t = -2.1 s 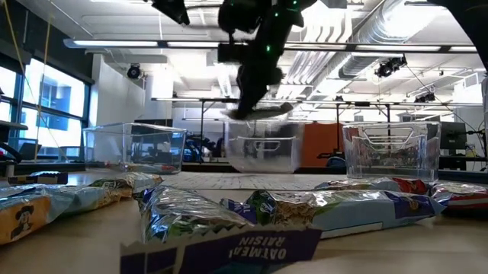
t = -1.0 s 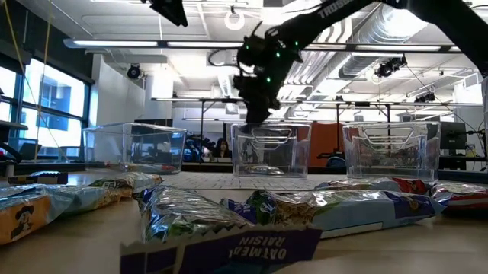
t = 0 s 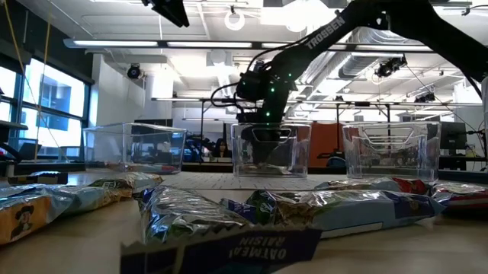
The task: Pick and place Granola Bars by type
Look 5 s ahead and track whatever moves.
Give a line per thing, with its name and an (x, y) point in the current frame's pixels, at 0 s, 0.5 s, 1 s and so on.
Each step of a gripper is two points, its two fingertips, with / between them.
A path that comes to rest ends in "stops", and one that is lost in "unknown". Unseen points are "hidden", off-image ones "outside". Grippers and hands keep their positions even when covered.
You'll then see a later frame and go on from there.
granola bar with orange ends: (128, 183) (128, 183) (128, 183) (128, 183) (128, 183) (128, 183) (142, 184) (172, 184) (184, 184) (192, 183) (200, 182)
robot's left gripper: (181, 27)/(188, 27) (181, 27)/(187, 28) (172, 34)/(178, 34) (170, 36)/(176, 36) stops
robot's right gripper: (257, 164)/(262, 161) (235, 120)/(239, 120) (186, 80)/(177, 82) (125, 113)/(108, 103) (106, 61)/(91, 59) (116, 141)/(103, 134) (149, 188)/(136, 179) (185, 177)/(169, 170) (204, 179)/(188, 169) (222, 184)/(209, 177) (210, 181)/(206, 174)

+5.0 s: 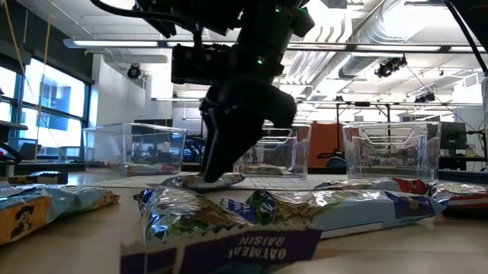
granola bar with orange ends: (200, 182) (202, 182) (205, 183) (222, 162) (248, 127) (261, 131) (266, 162) (267, 169) stops
robot's left gripper: (169, 38)/(174, 36) (169, 38)/(174, 36) (169, 38)/(174, 36) (169, 38)/(174, 36) (169, 38)/(175, 36) (169, 38)/(174, 36) (170, 38)/(174, 36) (169, 39)/(173, 36) (150, 56)/(154, 54) (148, 76)/(151, 74) (152, 75)/(156, 73)
robot's right gripper: (210, 181)/(206, 174) (207, 180)/(193, 171) (219, 206)/(205, 198) (215, 137)/(211, 134) (247, 94)/(248, 93) (262, 136)/(264, 136) (267, 158)/(269, 155) (259, 99)/(260, 99) (297, 55)/(283, 63) (357, 144)/(338, 146) (382, 189)/(358, 187)

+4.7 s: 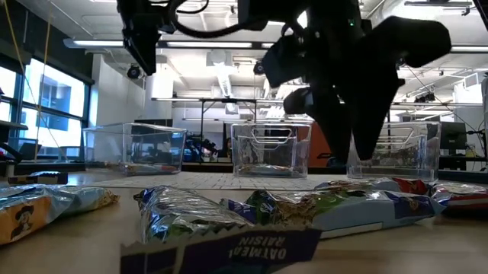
light blue foil granola bar: (355, 186) (355, 187) (340, 177) (268, 105) (264, 126) (267, 159) (265, 168) stops
robot's left gripper: (150, 75)/(153, 73) (152, 75)/(156, 73) (153, 75)/(156, 73) (153, 75)/(156, 73) (153, 75)/(156, 73) (153, 75)/(156, 73) (153, 75)/(156, 72) (128, 80)/(127, 72) (67, 110)/(41, 98) (39, 147)/(8, 141) (58, 165)/(16, 167)
robot's right gripper: (368, 161)/(347, 163) (375, 200)/(351, 196) (350, 184)/(339, 182) (266, 112)/(263, 108) (257, 127)/(258, 127) (259, 153)/(260, 153) (255, 136)/(255, 134) (259, 84)/(258, 85) (258, 77)/(256, 79) (257, 73)/(256, 76) (252, 68)/(251, 73)

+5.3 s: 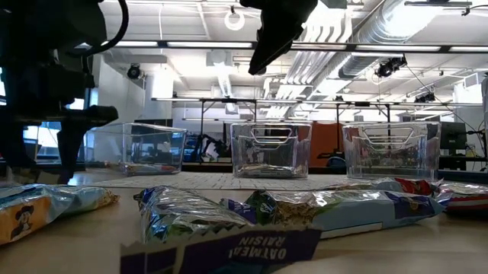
granola bar with purple ends: (37, 177) (62, 175) (87, 172) (110, 165) (136, 152) (150, 141) (157, 136) (157, 134) (156, 145) (208, 122) (261, 100)
robot's left gripper: (68, 177)/(29, 183) (62, 183)/(25, 187) (71, 178)/(56, 179) (83, 168)/(83, 168) (96, 164)/(96, 164) (113, 152)/(113, 152) (119, 147)/(119, 147) (119, 146)/(118, 146) (119, 152)/(116, 149) (124, 153)/(121, 147) (124, 155)/(122, 151)
robot's right gripper: (252, 68)/(251, 73) (244, 63)/(243, 68) (233, 77)/(232, 83) (178, 108)/(182, 112) (148, 105)/(158, 111) (153, 126)/(163, 132) (154, 141)/(161, 145) (155, 142)/(157, 144) (174, 157)/(176, 158) (186, 165)/(188, 166) (247, 107)/(248, 108)

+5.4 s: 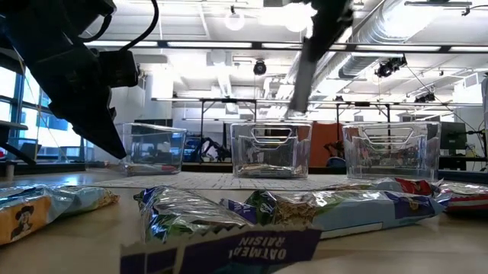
granola bar with purple ends: (303, 82) (334, 109) (366, 135) (380, 153) (376, 169) (375, 173) (375, 173) (375, 173) hidden hidden (375, 173)
granola bar with purple ends: (337, 212) (337, 212) (337, 212) (337, 212) (337, 212) (337, 212) (337, 212) (337, 212) (336, 212) (323, 201) (298, 148)
robot's right gripper: (313, 64)/(314, 64) (366, 56)/(367, 56) (396, 139)/(399, 138) (376, 141)/(382, 139) (337, 118)/(344, 118) (298, 40)/(293, 47) (302, 53)/(285, 64) (279, 132)/(260, 138) (333, 124)/(290, 137) (355, 250)/(309, 238) (273, 130)/(264, 131)

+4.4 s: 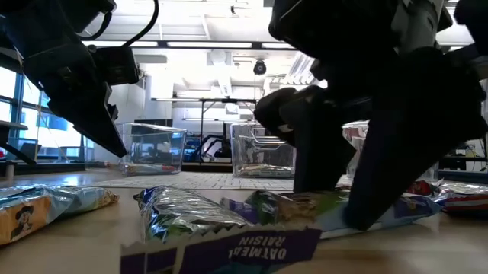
granola bar with purple ends: (334, 212) (294, 170) (321, 79) (370, 62) (385, 86) (380, 117) (374, 149) (371, 165) stops
robot's left gripper: (124, 154)/(120, 150) (124, 154)/(120, 150) (124, 154)/(120, 150) (124, 154)/(120, 150) (124, 154)/(121, 150) (127, 153)/(124, 149) (127, 153)/(124, 149) (127, 153)/(124, 149) (132, 149)/(129, 143) (127, 112)/(105, 103) (100, 127)/(64, 123)
robot's right gripper: (356, 242)/(308, 232) (295, 185)/(280, 183) (311, 81)/(307, 79) (367, 65)/(369, 64) (377, 86)/(381, 85) (380, 149)/(383, 148) (372, 149)/(379, 148) (333, 97)/(339, 101) (282, 39)/(284, 50) (250, 78)/(253, 86) (251, 85)/(254, 90)

